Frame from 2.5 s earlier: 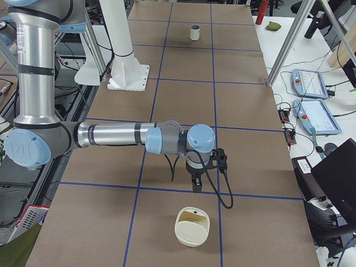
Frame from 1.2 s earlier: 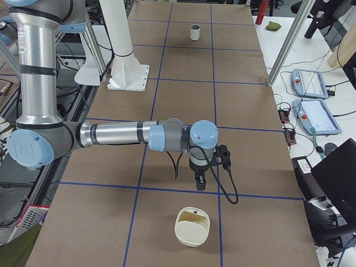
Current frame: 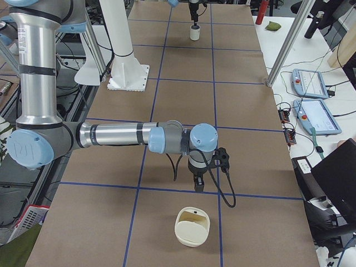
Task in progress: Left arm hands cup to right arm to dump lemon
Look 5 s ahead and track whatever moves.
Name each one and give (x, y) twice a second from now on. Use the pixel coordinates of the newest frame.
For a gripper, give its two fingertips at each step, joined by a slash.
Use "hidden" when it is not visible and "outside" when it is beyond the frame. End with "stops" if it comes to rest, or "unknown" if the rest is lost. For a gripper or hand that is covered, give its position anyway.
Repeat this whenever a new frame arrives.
white mug: (195, 32) (194, 32) (193, 32) (198, 28) (204, 22) (211, 27) (219, 33) (226, 39) (230, 44) (225, 50) (220, 54)
robot's left gripper: (193, 22)/(195, 28) (191, 25)/(194, 30) (192, 29)/(192, 29) (194, 23)/(195, 23) (203, 18)/(203, 18) (211, 16)/(212, 16) (218, 23)/(219, 23) (224, 35)/(224, 35) (227, 40)/(228, 40) (224, 46)/(224, 46) (218, 49)/(218, 50)
robot's right gripper: (195, 168)/(197, 188) (195, 168)/(197, 188) (196, 166)/(199, 186) (199, 162)/(202, 182) (213, 145)/(220, 162) (226, 112)/(235, 126) (227, 88)/(236, 100) (219, 70)/(229, 81) (206, 63)/(217, 72) (202, 60)/(212, 68) (200, 58)/(210, 66)

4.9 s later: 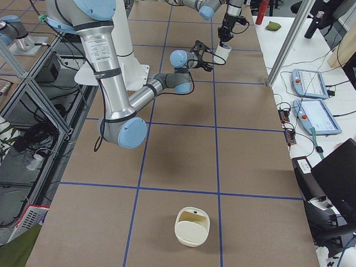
white mug: (222, 54) (217, 55) (212, 56) (210, 57) (209, 57) (208, 57) (207, 57) (207, 57) (210, 60) (214, 74) (219, 100)
robot's left gripper: (219, 49)/(220, 49) (213, 51)/(213, 51) (209, 53)/(209, 53) (207, 53)/(208, 53) (205, 54)/(205, 55) (204, 54)/(205, 54) (204, 54)/(205, 54) (203, 52)/(206, 54) (204, 45)/(210, 50) (207, 42)/(214, 47) (208, 39)/(215, 43)
robot's right gripper: (200, 59)/(211, 67) (199, 58)/(210, 66) (200, 58)/(211, 66) (201, 59)/(211, 67) (200, 59)/(211, 67) (200, 59)/(211, 67) (201, 59)/(211, 66) (201, 59)/(211, 66) (202, 60)/(211, 68) (210, 72)/(219, 81) (215, 99)/(222, 110)

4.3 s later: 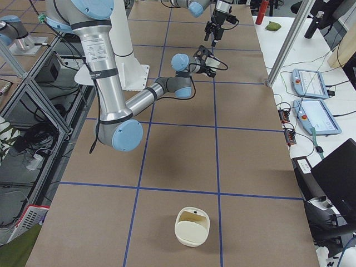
white mug: (212, 64) (217, 89) (220, 113) (219, 133) (218, 153) (213, 166) (204, 174) (204, 176) (204, 177) (204, 179) (204, 181)
robot's left gripper: (206, 43)/(213, 48) (207, 41)/(214, 45) (212, 35)/(219, 39) (215, 29)/(221, 32) (216, 25)/(219, 29) stops
robot's right gripper: (206, 66)/(215, 73) (215, 87)/(223, 97) (216, 112)/(222, 124) (222, 125)/(227, 140) (220, 144)/(223, 163) (210, 160)/(211, 181) (203, 164)/(203, 185) (204, 163)/(202, 182) (204, 164)/(201, 182) (206, 164)/(202, 181) (205, 171)/(199, 186)

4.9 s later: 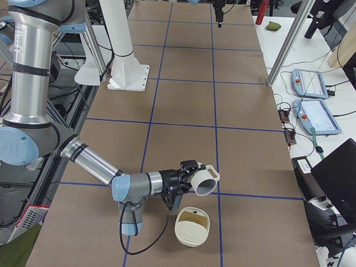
white mug: (204, 180) (204, 182) (204, 183) (203, 184) (202, 186) (202, 187) (201, 186) (200, 186) (198, 191) (197, 193) (196, 194)
robot's right gripper: (206, 169)/(200, 184) (206, 173)/(199, 186) (207, 174)/(199, 184) (212, 178)/(203, 185) (210, 181)/(202, 185) (209, 181)/(201, 183) (207, 181)/(199, 181) (208, 182)/(201, 179) (207, 187)/(200, 183) (203, 193)/(197, 187) (202, 195)/(196, 187)

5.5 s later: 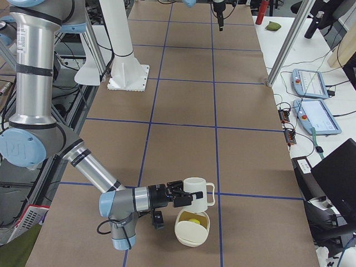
white mug: (196, 195) (197, 194) (197, 191) (198, 186) (199, 182) (199, 181) (200, 182) (200, 185) (207, 180) (235, 153) (251, 128)
robot's right gripper: (203, 194)/(197, 185) (204, 194)/(198, 184) (205, 188)/(198, 180) (204, 180)/(199, 178) (205, 175)/(200, 178) (204, 171)/(201, 180) (200, 171)/(199, 185) (198, 175)/(197, 193) (209, 165)/(209, 185) (232, 143)/(232, 164) (260, 118)/(261, 138)

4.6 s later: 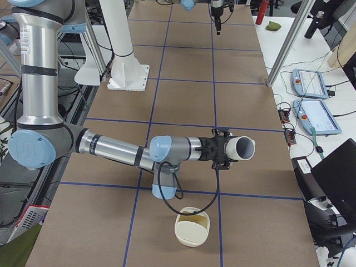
white mug: (240, 149) (253, 125) (266, 101) (253, 85) (232, 72) (224, 65) (217, 60) (210, 56) stops
robot's left gripper: (217, 29)/(218, 36) (219, 31)/(221, 38) (222, 33)/(224, 39) (222, 32)/(226, 37) (220, 30)/(225, 35) (218, 31)/(223, 36) (213, 37)/(218, 42) (210, 40)/(214, 45) (208, 44)/(211, 49) (207, 47)/(210, 50) (208, 49)/(209, 50)
robot's right gripper: (236, 140)/(236, 160) (262, 114)/(264, 133) (264, 97)/(268, 112) (246, 82)/(251, 93) (228, 72)/(232, 79) (216, 63)/(221, 70) (209, 57)/(213, 63) stops

